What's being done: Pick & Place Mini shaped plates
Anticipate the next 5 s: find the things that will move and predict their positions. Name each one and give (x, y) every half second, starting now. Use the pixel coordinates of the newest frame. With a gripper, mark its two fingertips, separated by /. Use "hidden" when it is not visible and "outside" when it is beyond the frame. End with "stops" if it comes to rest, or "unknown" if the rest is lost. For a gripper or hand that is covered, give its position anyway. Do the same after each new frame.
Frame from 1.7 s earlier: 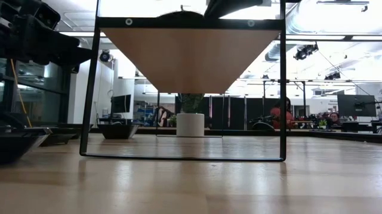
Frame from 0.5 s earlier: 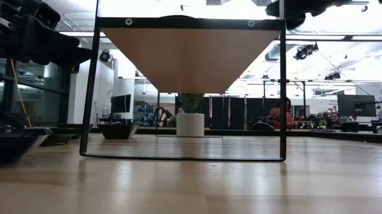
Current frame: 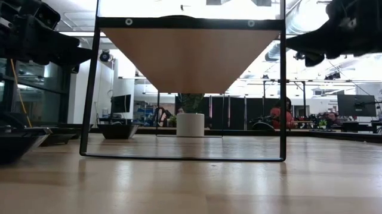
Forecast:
robot's left gripper: (94, 43)/(78, 32) (94, 43)/(78, 32) (94, 43)/(78, 32) (94, 43)/(78, 32) (94, 43)/(78, 32) (94, 43)/(78, 32) (94, 43)/(78, 32) (94, 44)/(79, 33) (92, 43)/(76, 31) (98, 49)/(91, 42) (107, 47)/(110, 43)
robot's right gripper: (282, 40)/(282, 40) (288, 41)/(288, 42) (304, 53)/(303, 53) stops

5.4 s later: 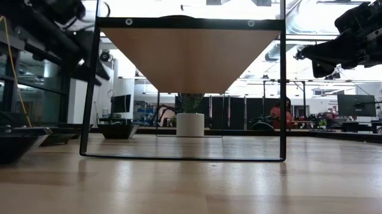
robot's left gripper: (101, 72)/(108, 67) (89, 97)/(101, 92) (82, 99)/(96, 98) (75, 108)/(87, 110) (71, 112)/(78, 115) (76, 118)/(82, 121) (72, 114)/(74, 117) stops

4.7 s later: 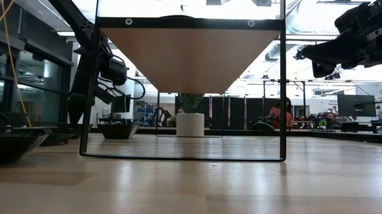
small black angular plate: (76, 130) (76, 130) (76, 130) (76, 130) (76, 130) (76, 130) (77, 122) (79, 111) (85, 99) (102, 83) (117, 70)
robot's left gripper: (72, 114)/(72, 116) (72, 115)/(72, 117) (72, 115)/(72, 117) (72, 115)/(72, 117) (72, 116)/(72, 117) (71, 116)/(71, 116) (75, 109)/(75, 109) (74, 96)/(74, 96) (81, 84)/(81, 84) (95, 70)/(95, 70) (119, 51)/(119, 51)

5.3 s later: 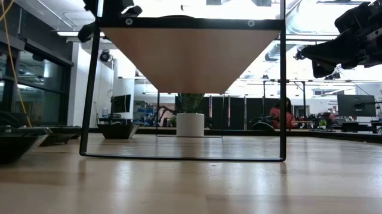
robot's left gripper: (134, 42)/(134, 42) (155, 35)/(155, 35) (172, 36)/(172, 36) (176, 54)/(176, 54) (177, 54)/(177, 54) (177, 54)/(177, 54) (178, 54)/(178, 54) (178, 53)/(176, 54) (178, 48)/(173, 52) (145, 41)/(140, 43) (100, 49)/(95, 49)

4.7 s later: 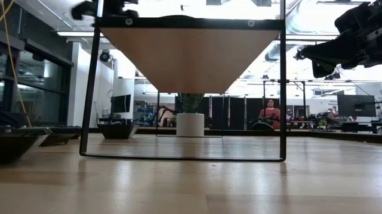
small black flared plate: (118, 131) (118, 131) (118, 131) (118, 131) (118, 131) (118, 131) (120, 131) (120, 131) (117, 131) (116, 122) (116, 106)
robot's left gripper: (128, 38)/(123, 39) (103, 60)/(99, 61) (110, 80)/(109, 81) (105, 100)/(110, 99) (102, 109)/(108, 108) (99, 114)/(105, 113) (105, 114)/(111, 113) (106, 119)/(112, 118) (106, 119)/(110, 119) (108, 117)/(108, 117) (101, 95)/(101, 95)

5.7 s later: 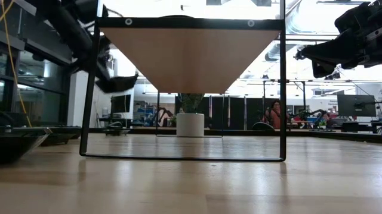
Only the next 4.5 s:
robot's left gripper: (109, 73)/(109, 73) (128, 48)/(128, 48) (154, 45)/(154, 45) (167, 36)/(167, 36) (174, 41)/(174, 41) (180, 25)/(180, 25) (174, 41)/(174, 41) (189, 44)/(189, 44) (190, 51)/(190, 51) (188, 53)/(188, 53)

